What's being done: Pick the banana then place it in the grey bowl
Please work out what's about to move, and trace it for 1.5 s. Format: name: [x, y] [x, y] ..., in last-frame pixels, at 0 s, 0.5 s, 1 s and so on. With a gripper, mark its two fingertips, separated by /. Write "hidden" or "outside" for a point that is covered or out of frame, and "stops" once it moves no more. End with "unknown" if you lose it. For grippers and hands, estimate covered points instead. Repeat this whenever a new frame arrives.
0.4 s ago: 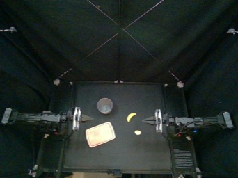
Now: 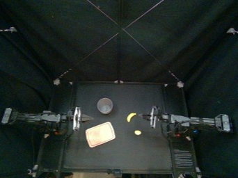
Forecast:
right gripper: [138, 116]/[138, 115] [139, 115]/[139, 107] [132, 118]/[132, 109] [129, 121]/[129, 112]

